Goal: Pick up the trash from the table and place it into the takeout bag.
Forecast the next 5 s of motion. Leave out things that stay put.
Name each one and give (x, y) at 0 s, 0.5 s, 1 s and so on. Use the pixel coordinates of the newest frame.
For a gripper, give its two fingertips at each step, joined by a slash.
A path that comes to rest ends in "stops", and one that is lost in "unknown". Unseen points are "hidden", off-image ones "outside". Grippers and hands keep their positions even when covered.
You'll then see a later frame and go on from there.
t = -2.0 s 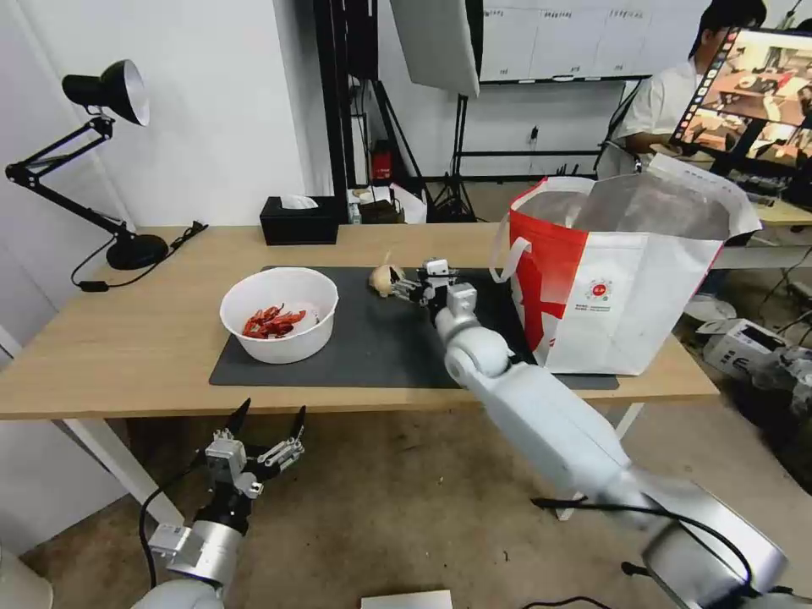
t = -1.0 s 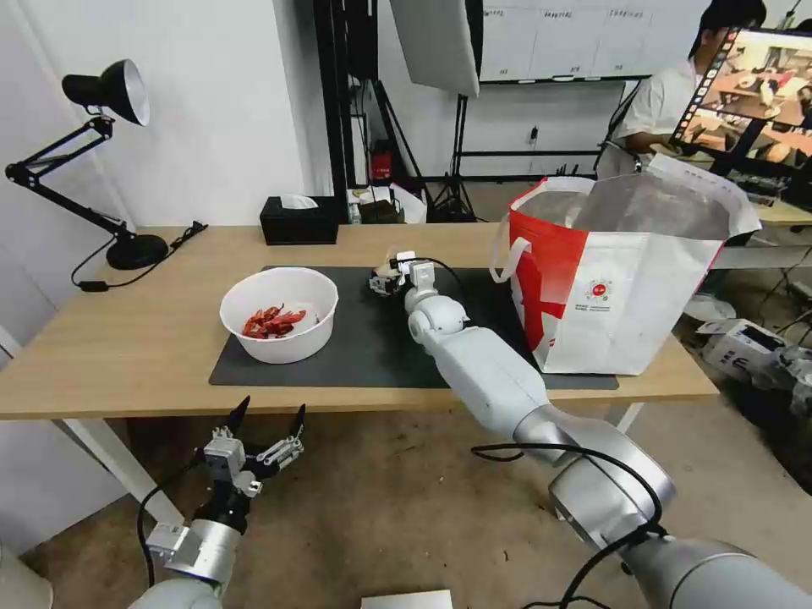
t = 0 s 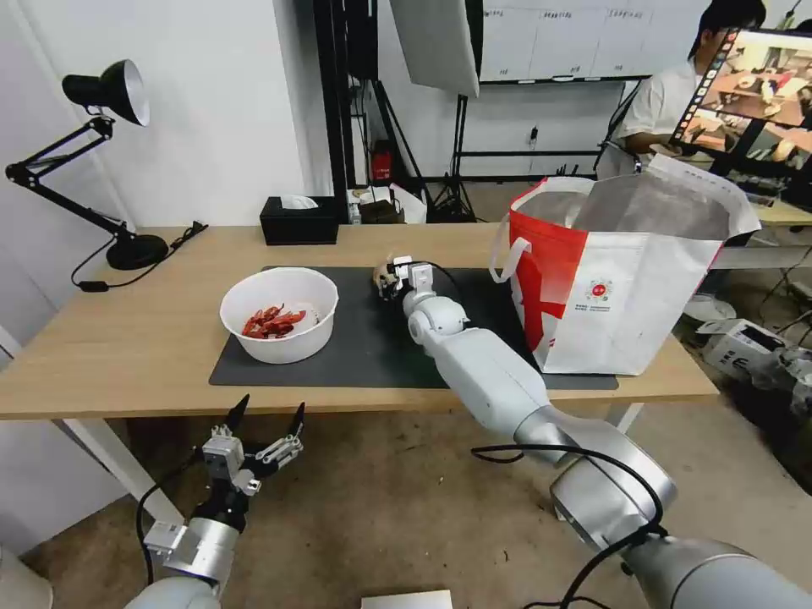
crumpled stained plastic glove: (386, 277) (413, 274) (439, 271) (472, 254) (517, 220) (567, 193) (597, 186) (596, 199) hidden hidden hidden
robot's right gripper: (394, 275)/(383, 277) (398, 273)/(396, 273) (442, 247)/(441, 247) (470, 274)/(468, 275) (534, 194)/(532, 195) (610, 160)/(608, 160) (600, 186)/(591, 185) (618, 195)/(573, 193) (619, 206)/(555, 204) (618, 204)/(554, 202) (595, 202)/(533, 200)

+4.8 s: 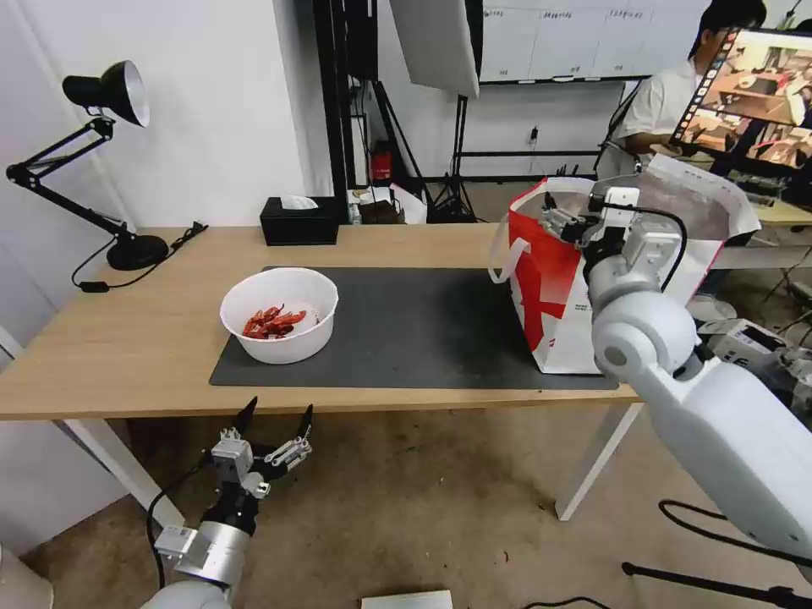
robot's left gripper: (254, 401)/(311, 407) (253, 399)/(311, 405) (253, 400)/(311, 407) (254, 404)/(312, 410) (251, 405)/(310, 411) (244, 400)/(304, 407) (222, 376)/(284, 382) (192, 329)/(250, 326) (192, 306)/(242, 294) (190, 305)/(236, 289) (199, 315)/(243, 296)
robot's right gripper: (613, 198)/(549, 194) (584, 234)/(522, 239) (576, 369)/(514, 373) (570, 405)/(510, 407) stops

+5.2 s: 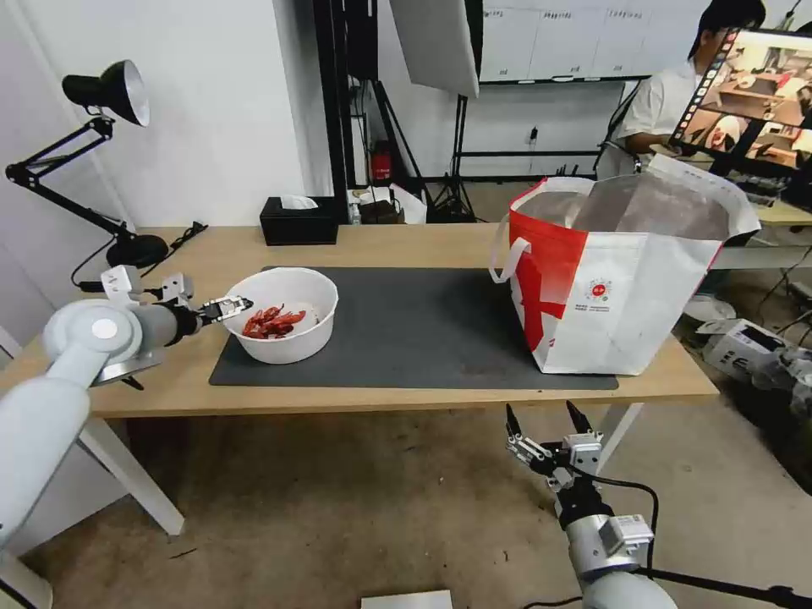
white plastic bowl with crayfish shells: (279, 315) (279, 315) (282, 315) (285, 319) (301, 287) (332, 219) (410, 174) (506, 146) (604, 130) (609, 154) (607, 181)
robot's left gripper: (208, 318)/(251, 300) (219, 323)/(255, 308) (235, 321)/(247, 316) (241, 319)/(241, 319) (256, 286)/(256, 286) (281, 223)/(281, 223) (341, 183)/(341, 183) (442, 114)/(442, 114) (535, 120)/(535, 120) (539, 138)/(539, 138) (548, 157)/(548, 157)

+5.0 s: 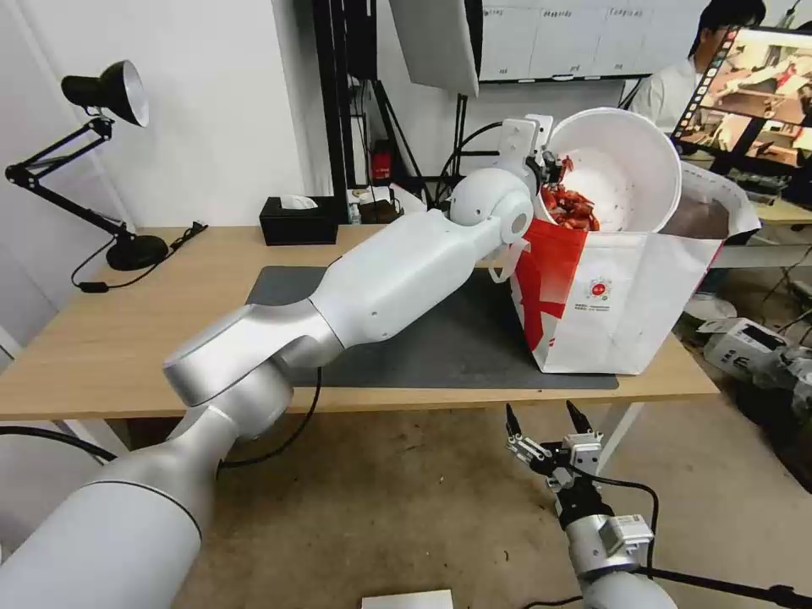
white plastic bowl with crayfish shells: (608, 178) (600, 222) (603, 237) hidden hidden hidden hidden hidden hidden hidden hidden
robot's left gripper: (547, 152)/(548, 152) (546, 195)/(546, 196) (553, 213)/(553, 213) (546, 217)/(564, 222) (534, 210)/(582, 223) (524, 153)/(584, 161) (454, 135)/(512, 143) (379, 176)/(433, 184) (291, 244)/(346, 253) (232, 353)/(292, 356) (230, 392)/(292, 395)

